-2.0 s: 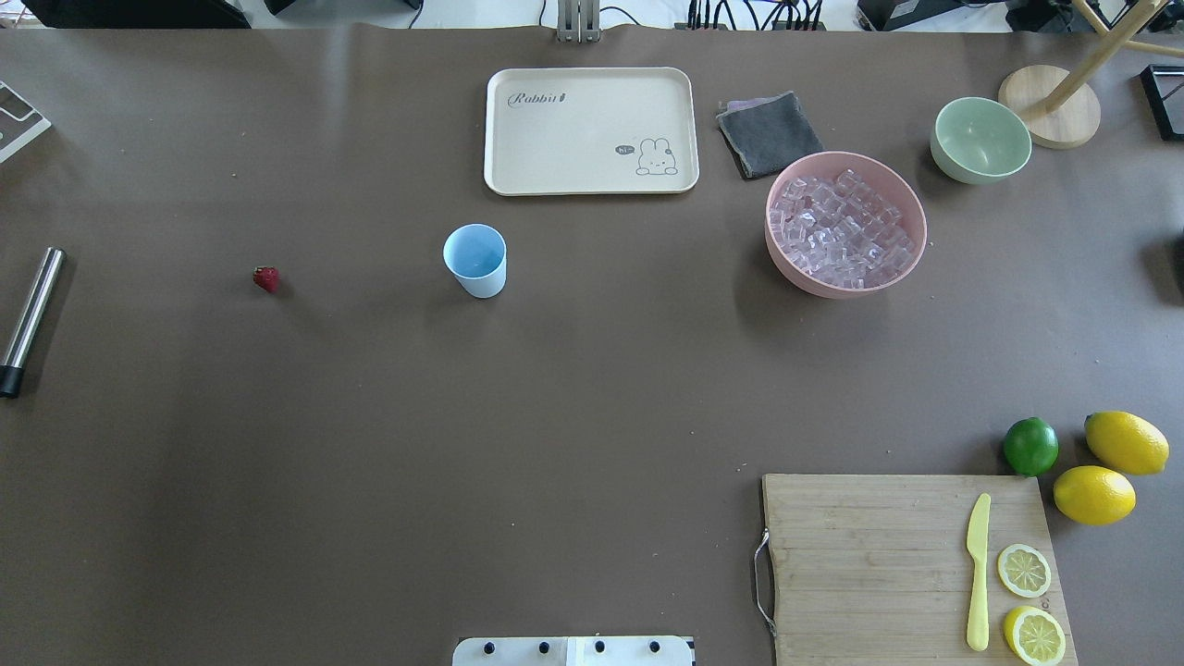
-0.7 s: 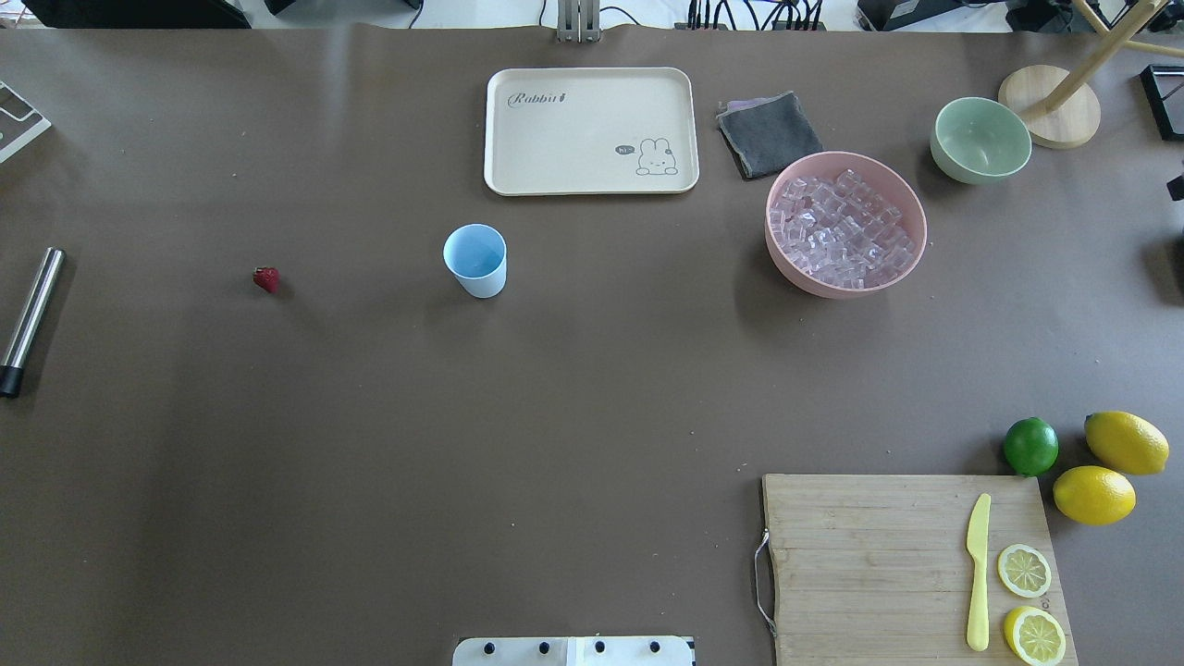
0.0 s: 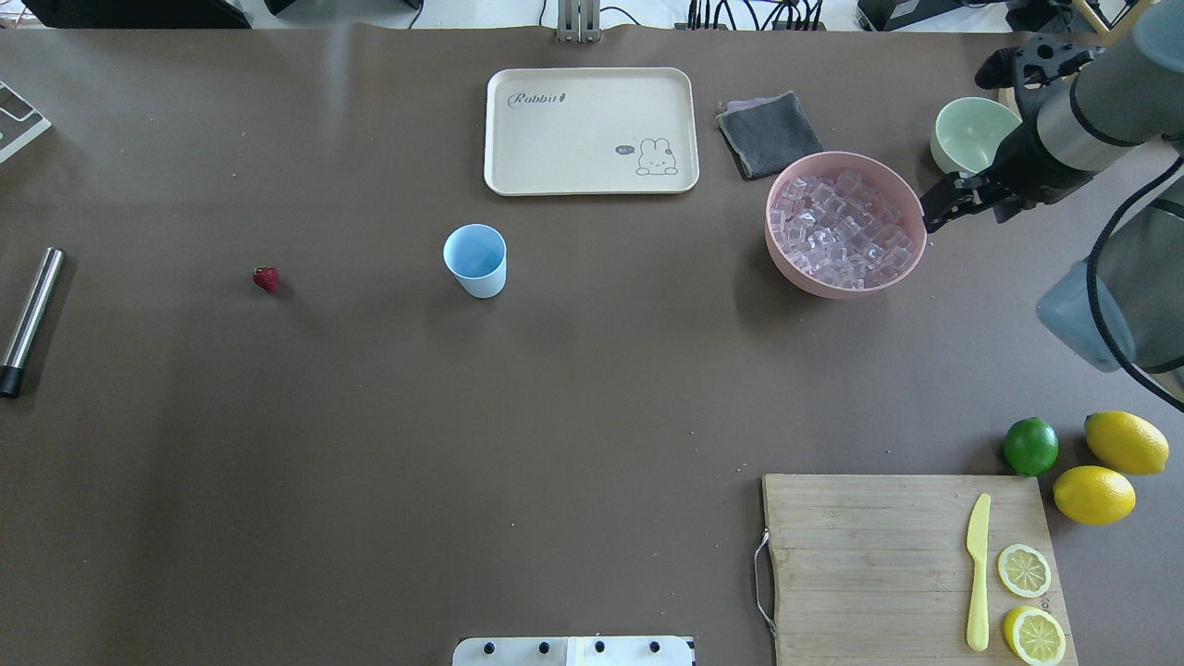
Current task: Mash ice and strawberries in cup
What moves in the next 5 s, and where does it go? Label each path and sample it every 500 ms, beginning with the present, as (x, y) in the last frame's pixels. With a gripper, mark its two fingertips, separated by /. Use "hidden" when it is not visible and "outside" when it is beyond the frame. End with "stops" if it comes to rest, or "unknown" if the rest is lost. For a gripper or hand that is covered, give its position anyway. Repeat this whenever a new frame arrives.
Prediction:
clear ice cube: (836, 252) (836, 252) (836, 252) (836, 252) (836, 252) (836, 252) (836, 252) (836, 252) (836, 252) (822, 240) (786, 212)
robot's right gripper: (931, 225)/(998, 214) (864, 223)/(923, 218) (838, 224)/(892, 228) (837, 230)/(883, 234) (827, 231)/(871, 236) (819, 232)/(860, 243) (821, 229)/(859, 241) (821, 237)/(860, 248) (822, 243)/(854, 251) (828, 251)/(847, 255) (821, 230)/(838, 234)

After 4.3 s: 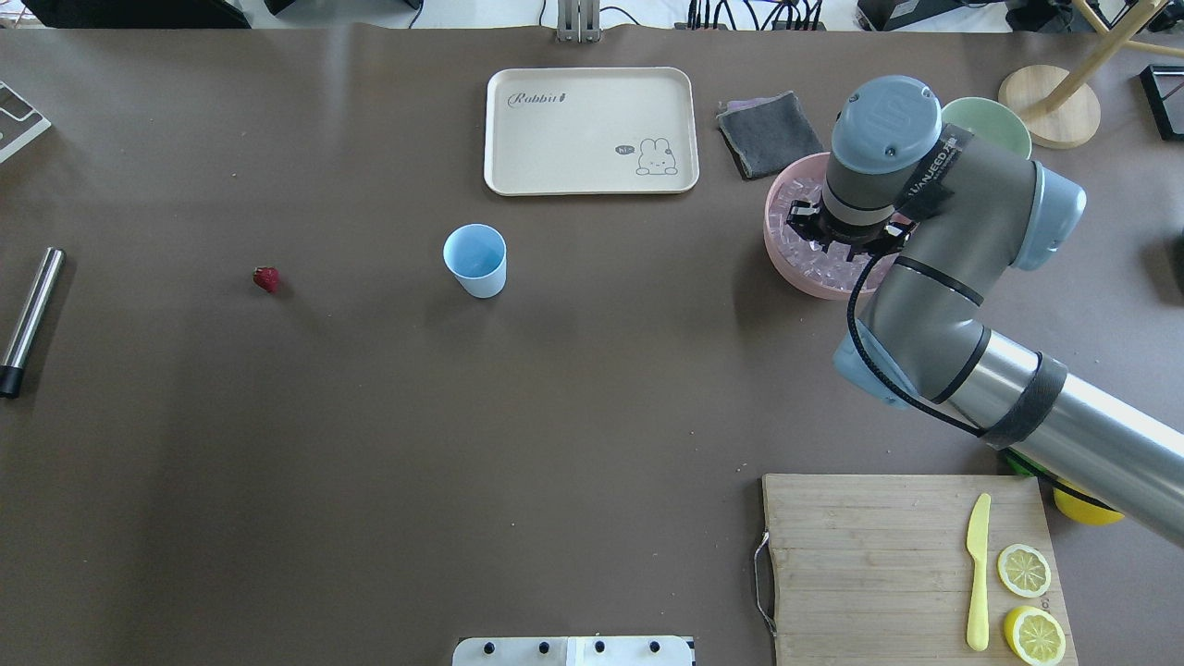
clear ice cube: (836, 252) (800, 223) (764, 194) (678, 186) (560, 200) (509, 205) hidden hidden (479, 272) stops
robot's right gripper: (824, 247)/(851, 254) (827, 245)/(843, 249) (793, 199)/(810, 204) (666, 175)/(683, 182) (543, 194)/(559, 203) (488, 195)/(504, 205) (465, 239)/(481, 247) (456, 233)/(499, 256) (566, 212)/(617, 237) (757, 213)/(803, 232) (812, 226)/(854, 242)

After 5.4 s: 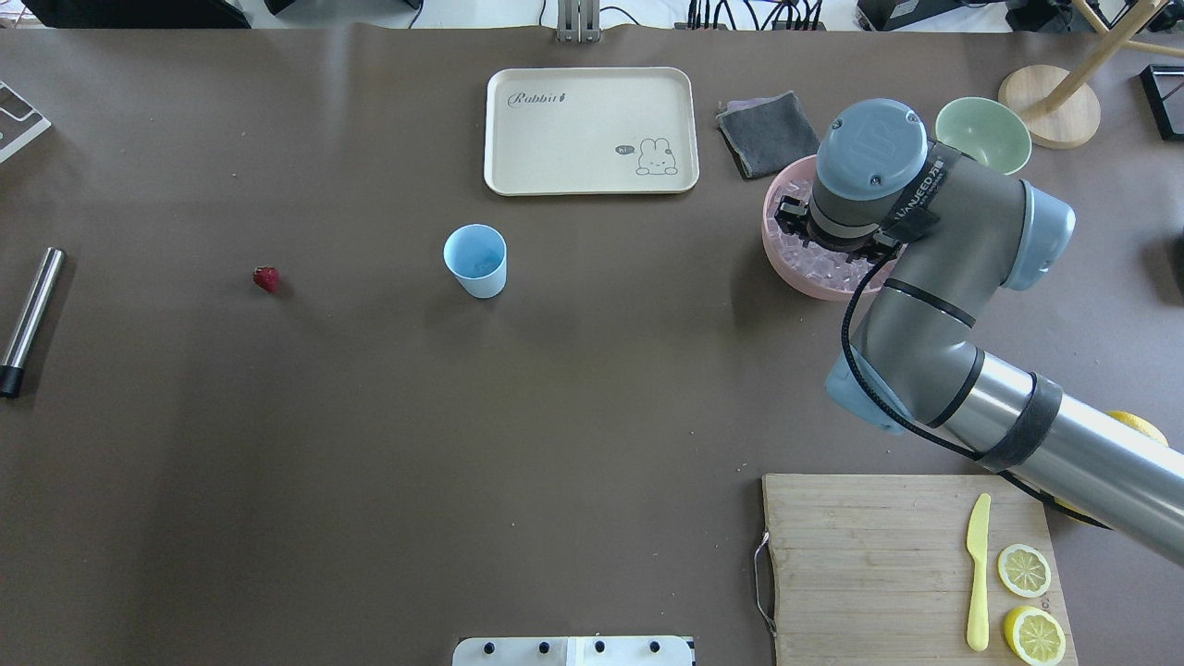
clear ice cube: (820, 255) (820, 255) (821, 259) (785, 213) hidden hidden hidden (474, 270) stops
robot's right gripper: (809, 240)/(849, 254) (805, 253)/(841, 265) (815, 255)/(833, 261) (786, 212)/(806, 217) (614, 166)/(633, 173) (499, 203)/(518, 210) (464, 244)/(484, 251) (461, 202)/(522, 227) (660, 190)/(724, 221) (801, 203)/(854, 231) (819, 225)/(852, 242)

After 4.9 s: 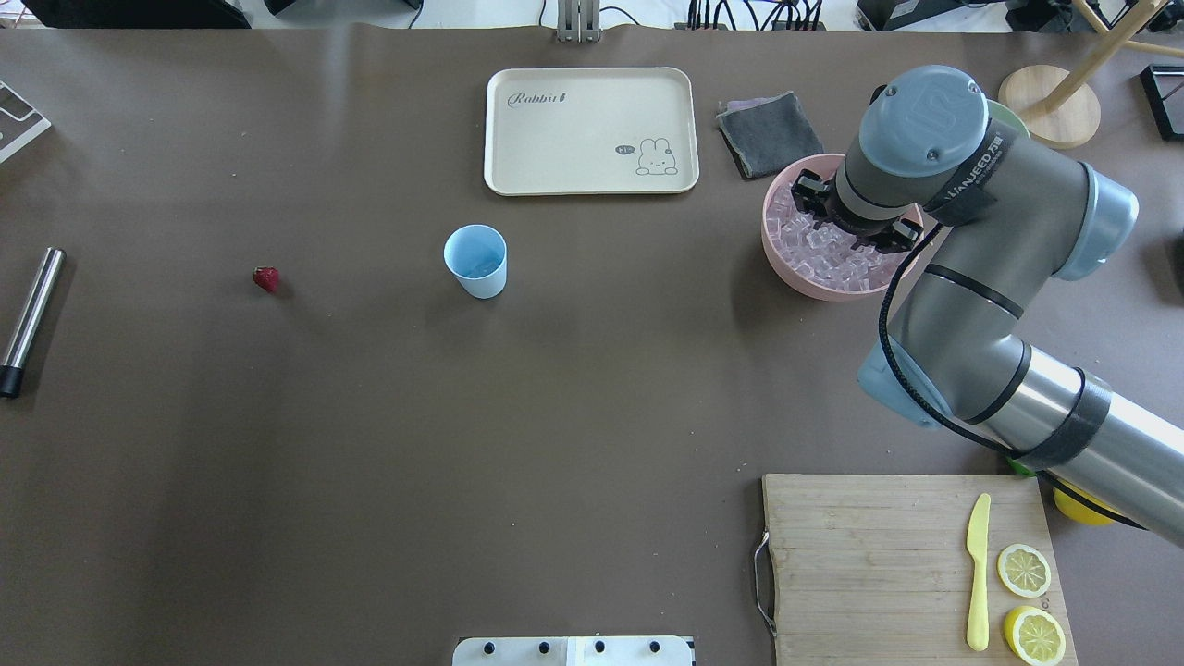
clear ice cube: (807, 266) (807, 266) (807, 266) (807, 266) (808, 265) (739, 225) (640, 168) hidden hidden (483, 265) (483, 265)
robot's right gripper: (819, 222)/(854, 240) (800, 241)/(833, 258) (793, 257)/(827, 273) (792, 256)/(822, 269) (801, 264)/(818, 271) (806, 214)/(823, 222) (638, 165)/(655, 173) (512, 183)/(529, 190) (469, 219)/(487, 224) (463, 216)/(512, 230) (687, 166)/(759, 176)

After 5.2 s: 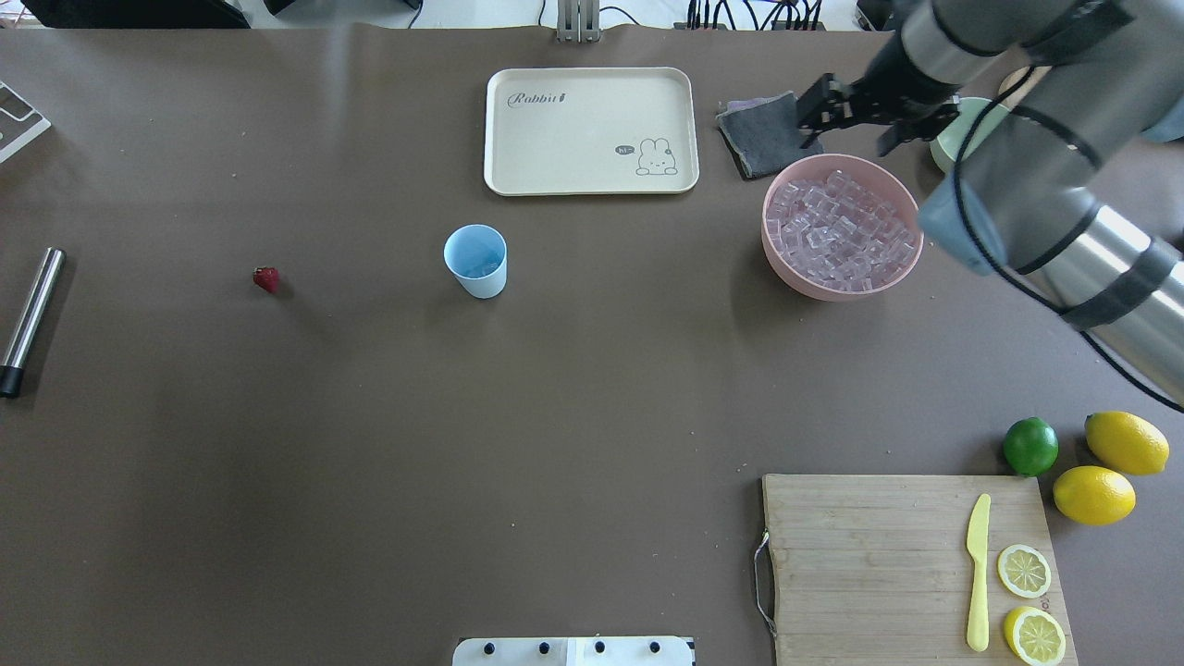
red strawberry: (266, 279) (266, 279) (266, 279) (266, 279) (267, 280) (268, 280) (270, 281) (300, 257) (368, 203) (464, 227) (485, 253)
robot's left gripper: outside (95, 213)/(166, 211) (166, 238)/(234, 231) (193, 260)/(260, 256) (215, 269)/(280, 269) (235, 268)/(297, 268) (255, 274)/(296, 274) (274, 259)/(296, 259) (357, 203)/(381, 201) (461, 220)/(485, 215) (454, 227)/(504, 213)
robot's right gripper: (812, 142)/(883, 148) (1163, 166)/outside outside outside outside outside outside outside stops

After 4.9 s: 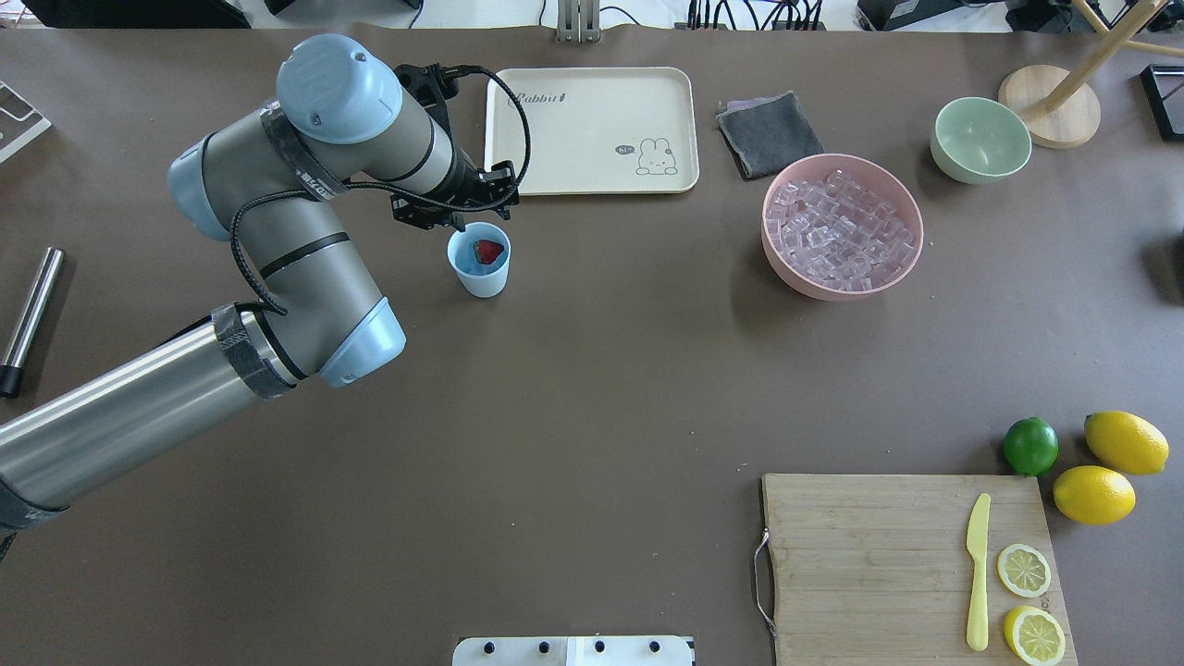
steel muddler with black tip: (31, 322) (31, 322) (31, 322) (31, 322) (31, 322) (31, 322) (31, 322) (40, 320) (48, 318) (126, 221) (249, 85)
robot's left gripper: (467, 225)/(499, 216) (381, 214)/(448, 194) (139, 199)/(210, 193) outside/(57, 224) outside/(41, 247) outside/(37, 255) (9, 274)/(74, 276) (32, 284)/(81, 287) (54, 283)/(73, 284) (123, 197)/(141, 199) (242, 41)/(262, 43)

